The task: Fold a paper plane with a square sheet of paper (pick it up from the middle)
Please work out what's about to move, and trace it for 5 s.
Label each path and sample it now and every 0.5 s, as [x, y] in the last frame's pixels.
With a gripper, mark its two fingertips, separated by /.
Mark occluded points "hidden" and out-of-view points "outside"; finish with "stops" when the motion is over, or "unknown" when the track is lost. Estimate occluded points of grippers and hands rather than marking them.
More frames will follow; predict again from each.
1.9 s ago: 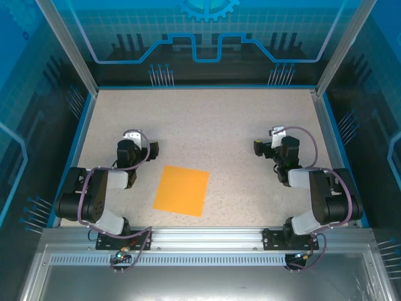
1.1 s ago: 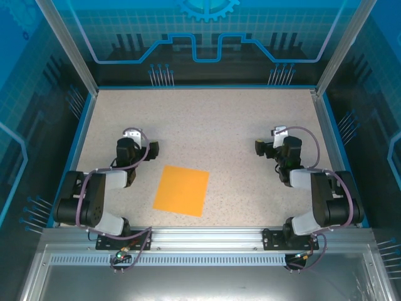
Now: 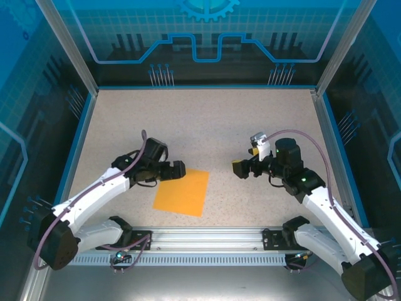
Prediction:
orange square paper sheet: [182, 190] [182, 190] [188, 187] [203, 180] [219, 172] stops
robot's left gripper: [160, 174]/[181, 171] [165, 192]/[187, 191] [170, 191]/[192, 191] [191, 180]/[213, 178] [203, 169]/[223, 165] [184, 157]/[205, 152] [169, 169]/[189, 165] [164, 171]/[184, 167] stops
robot's right gripper: [233, 162]/[249, 151] [225, 170]/[240, 158] [221, 176]/[235, 163] [229, 175]/[246, 163] [234, 177]/[251, 168] [226, 175]/[244, 171] [217, 168]/[238, 174] [209, 159]/[229, 169] [211, 165]/[229, 174] stops

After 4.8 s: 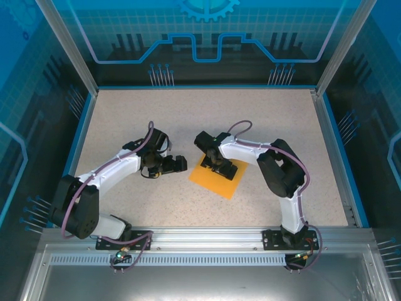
robot's right gripper: [211, 167]/[228, 176] [211, 167]/[226, 174] [210, 167]/[225, 172] [208, 161]/[227, 167] [209, 159]/[229, 165] [205, 159]/[225, 162] [201, 157]/[223, 159] [207, 162]/[227, 167] [207, 163]/[227, 168] [207, 163]/[223, 166] [211, 162]/[221, 164]

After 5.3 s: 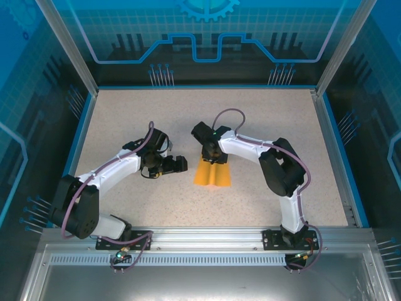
orange square paper sheet: [213, 164] [196, 154] [189, 161] [197, 170] [201, 173] [202, 174] [203, 175] [204, 175] stops
robot's left gripper: [165, 173]/[184, 169] [159, 170]/[179, 166] [154, 165]/[173, 158] [169, 170]/[185, 162] [180, 176]/[194, 169] [188, 181]/[195, 178] [193, 180]/[197, 179] [195, 179]/[199, 178] [196, 178]/[199, 177] stops
robot's right gripper: [211, 158]/[218, 159] [201, 152]/[206, 153] [188, 154]/[192, 156] [197, 165]/[201, 166] [202, 167]/[206, 168] [204, 169]/[208, 170] [203, 169]/[209, 171] [209, 170]/[217, 171] [209, 172]/[217, 173] [212, 173]/[219, 173] [212, 173]/[219, 173]

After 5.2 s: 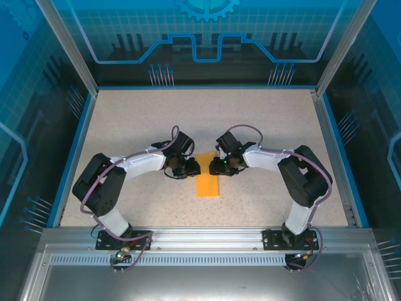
robot's left gripper: [193, 175]/[198, 174] [191, 173]/[196, 172] [188, 168]/[193, 167] [188, 169]/[192, 168] [194, 171]/[198, 170] [196, 176]/[199, 175] stops
robot's right gripper: [212, 172]/[219, 173] [212, 172]/[219, 173] [212, 173]/[219, 173] [212, 173]/[219, 173] [212, 173]/[219, 173] [212, 173]/[219, 173] [212, 173]/[219, 173] [213, 172]/[221, 172] [209, 170]/[210, 170] [211, 174]/[212, 175] [212, 175]/[213, 175]

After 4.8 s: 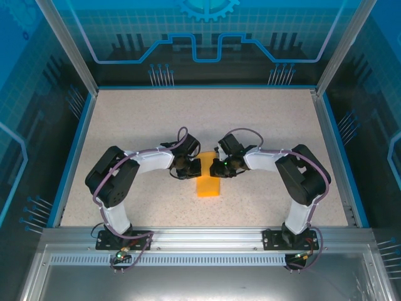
robot's right gripper: [212, 175]/[213, 175] [213, 172]/[214, 173] [212, 170]/[213, 170] [220, 167]/[221, 167] [211, 164]/[211, 164] [212, 161]/[212, 161] [218, 156]/[218, 156] [213, 150]/[214, 150] [214, 152]/[215, 152] [221, 149]/[222, 149] [213, 171]/[214, 171]

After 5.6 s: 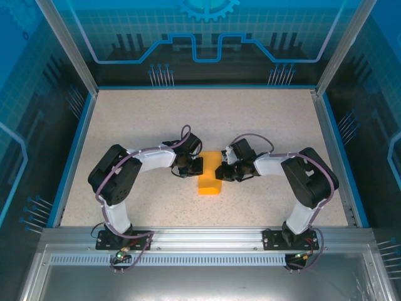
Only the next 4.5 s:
robot's left gripper: [199, 175]/[199, 175] [198, 175]/[198, 175] [199, 175]/[199, 175] [199, 176]/[199, 176] [199, 176]/[199, 176] [199, 176]/[199, 176] [199, 175]/[199, 175] [199, 174]/[200, 174] [194, 174]/[201, 174] [183, 182]/[194, 181]
robot's right gripper: [215, 178]/[216, 178] [217, 183]/[218, 183] [215, 185]/[216, 185] [214, 190]/[215, 190] [218, 197]/[219, 197] [215, 190]/[217, 190] [214, 194]/[215, 194] [218, 196]/[220, 196] [216, 182]/[217, 182] [216, 183]/[218, 183]

